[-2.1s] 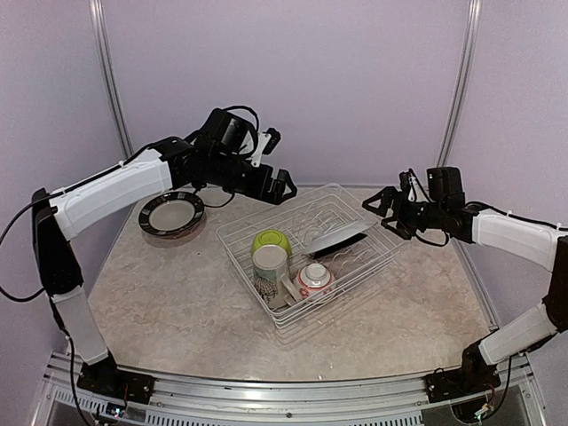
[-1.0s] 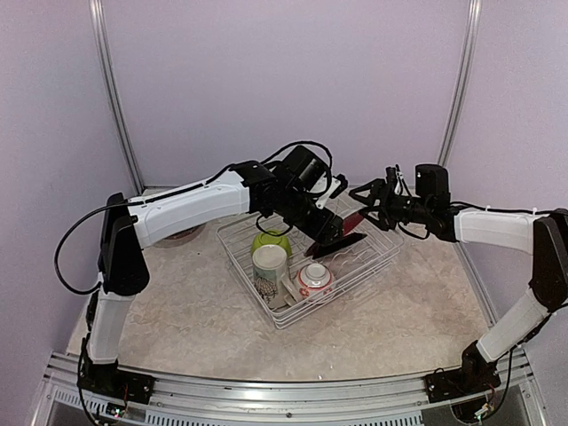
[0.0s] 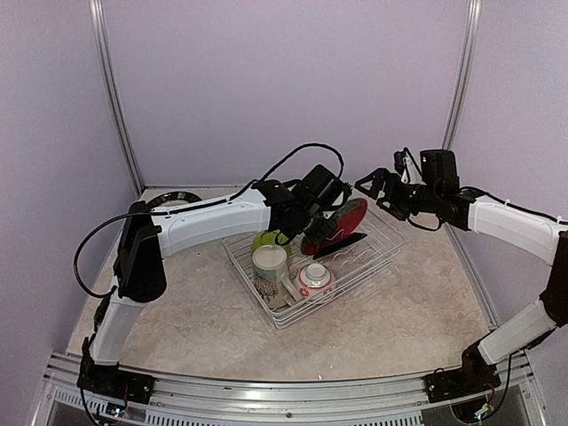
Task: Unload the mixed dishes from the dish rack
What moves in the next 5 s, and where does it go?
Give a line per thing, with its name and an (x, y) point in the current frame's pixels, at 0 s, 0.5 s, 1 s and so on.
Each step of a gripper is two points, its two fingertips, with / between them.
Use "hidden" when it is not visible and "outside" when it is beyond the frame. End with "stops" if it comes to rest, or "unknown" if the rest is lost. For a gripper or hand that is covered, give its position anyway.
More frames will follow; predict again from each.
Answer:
red and teal flower plate: (335, 226) (335, 226) (337, 229) (345, 219) (306, 208) (288, 202) (271, 205) (237, 195) (190, 203) (169, 204) (174, 210)
robot's left gripper: (319, 221)/(322, 225) (319, 221)/(322, 224) (322, 221)/(325, 225) (327, 209)/(329, 213) (315, 180)/(317, 182) (278, 166)/(279, 167) (247, 179)/(248, 178) (210, 187)/(211, 187) (151, 192)/(151, 191) (139, 208)/(139, 207) (145, 216)/(145, 215)
robot's right gripper: (356, 185)/(376, 202) (397, 174)/(423, 188) (398, 184)/(426, 197) (396, 186)/(424, 199) (397, 188)/(425, 201) (396, 189)/(423, 202) (394, 192)/(421, 204) (393, 193)/(421, 205) (392, 193)/(419, 205) (392, 194)/(419, 206) (391, 199)/(419, 209)

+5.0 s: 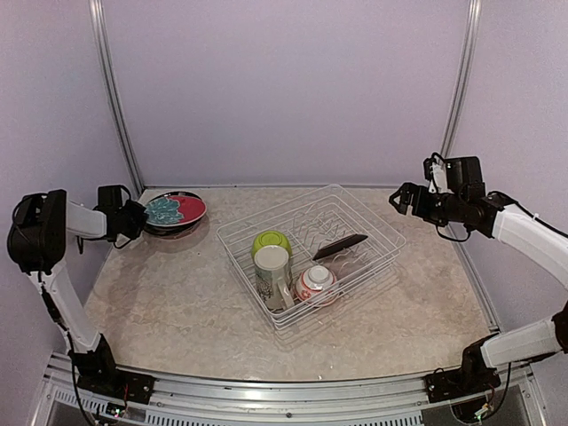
small dark red floral plate: (340, 246) (340, 246) (340, 246) (340, 246) (340, 246) (340, 246) (340, 246) (341, 247) (345, 244) (351, 229) (341, 190)
robot's left gripper: (145, 216)/(146, 215) (144, 220)/(150, 207) (136, 225)/(150, 200) (131, 215)/(148, 189) (151, 207)/(171, 183) (152, 188)/(172, 163) (151, 190)/(173, 165) (154, 188)/(177, 164) (159, 191)/(182, 168) (166, 189)/(189, 167) (188, 185)/(206, 162)
robot's right gripper: (391, 199)/(418, 209) (371, 208)/(401, 206) (358, 228)/(380, 200) (364, 242)/(364, 208) (360, 248)/(354, 228) (355, 253)/(349, 235) (347, 246)/(344, 240) (345, 242)/(344, 239) (350, 237)/(350, 234) (363, 224)/(363, 221) (365, 187)/(367, 185)

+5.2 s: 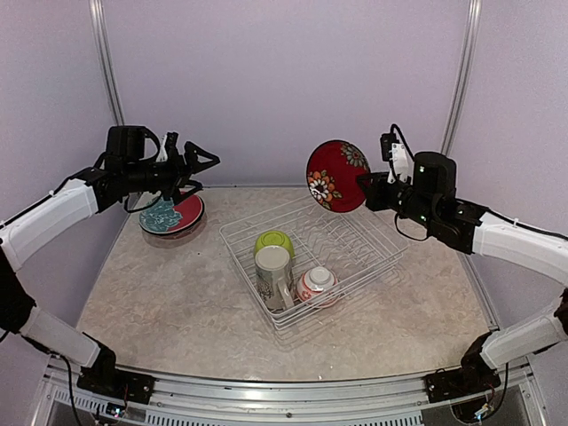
small dark red floral plate: (338, 176) (321, 178) (320, 182) (319, 187) (306, 189) (252, 185) (182, 190) (168, 206) (168, 211) stops
robot's left gripper: (202, 185)/(218, 161) (271, 210)/(280, 184) (297, 206)/(300, 192) (299, 202)/(300, 198) (287, 202)/(287, 201) (227, 193)/(227, 192) (159, 201)/(160, 200) (155, 221)/(156, 220) (154, 221)/(157, 216) (145, 223)/(155, 206) (143, 209)/(159, 187)
robot's right gripper: (358, 178)/(360, 178) (340, 184)/(341, 186) (339, 191)/(340, 192) (340, 196)/(341, 197) (341, 176)/(349, 194) (349, 188)/(369, 204) (356, 196)/(384, 204) (363, 201)/(396, 203) (357, 210)/(388, 208) (332, 231)/(361, 222) (293, 250)/(320, 236)

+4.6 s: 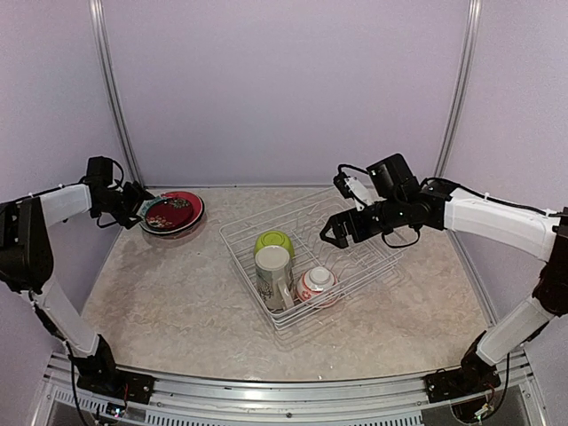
tall cream patterned mug: (274, 278) (274, 278) (274, 278) (275, 278) (276, 279) (281, 261) (297, 237) (304, 223) (311, 215) (313, 210) (312, 207)
robot's left gripper: (142, 218)/(154, 197) (148, 206)/(164, 184) (150, 195)/(171, 171) (146, 191)/(169, 167) (153, 185)/(176, 161) (161, 186)/(185, 163) (191, 189)/(210, 164) (259, 203)/(268, 175) (293, 215)/(294, 195) (302, 200)/(302, 191) (309, 195)/(309, 191)
robot's right gripper: (321, 237)/(349, 226) (284, 253)/(310, 238) (254, 264)/(282, 244) (256, 277)/(281, 254) (257, 275)/(281, 255) (266, 251)/(291, 236) (298, 217)/(318, 219) (315, 194)/(326, 206) (323, 187)/(329, 199) stops

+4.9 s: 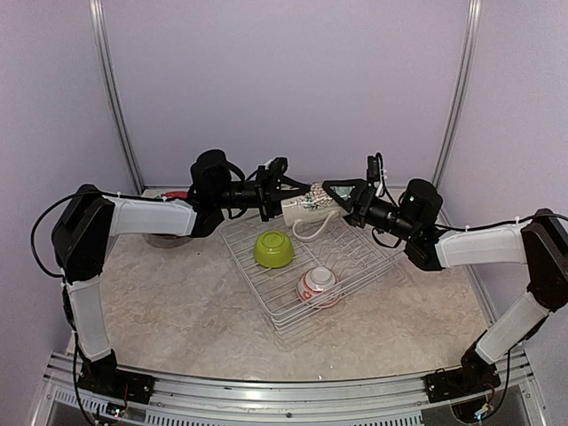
tall cream patterned mug: (314, 207) (297, 208) (273, 208) (206, 209) (135, 239) (125, 251) (127, 254) (128, 250) stops
robot's left gripper: (309, 197)/(309, 191) (306, 192)/(306, 189) (273, 195)/(273, 193) (214, 184)/(216, 182) (142, 225)/(144, 223) (135, 240)/(137, 238) (137, 245)/(140, 242) (121, 232)/(139, 216) (124, 183)/(151, 158) (150, 179)/(179, 159) (160, 180)/(190, 162)
robot's right gripper: (324, 185)/(327, 198) (323, 187)/(326, 200) (328, 187)/(335, 201) (325, 194)/(334, 208) (323, 196)/(333, 210) (318, 198)/(331, 212) (313, 206)/(329, 219) (308, 211)/(325, 221) (294, 222)/(319, 221) (297, 274)/(325, 257) (310, 283)/(331, 269)

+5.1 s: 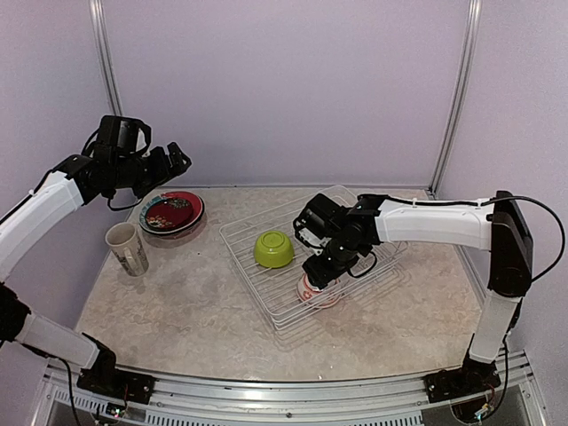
white bowl with red pattern: (319, 287) (316, 285) (314, 282) (307, 272) (305, 253) (307, 234) (307, 223) (307, 224) (308, 223) (307, 228) (282, 212)
robot's left gripper: (160, 180)/(190, 162) (161, 180)/(191, 162) (164, 181)/(193, 163) (170, 183)/(199, 165) (201, 192)/(222, 168) (252, 215)/(264, 187) (294, 227)/(299, 202) (305, 218)/(305, 207) (306, 211)/(306, 208) (307, 210)/(307, 208) (287, 204)/(288, 203)
robot's right gripper: (311, 283)/(330, 270) (312, 282)/(326, 272) (309, 279)/(323, 269) (304, 265)/(320, 257) (308, 244)/(322, 241) (316, 224)/(327, 227) (318, 214)/(327, 219) (318, 215)/(326, 220) (318, 211)/(325, 217) (317, 208)/(328, 216) (318, 203)/(333, 211)

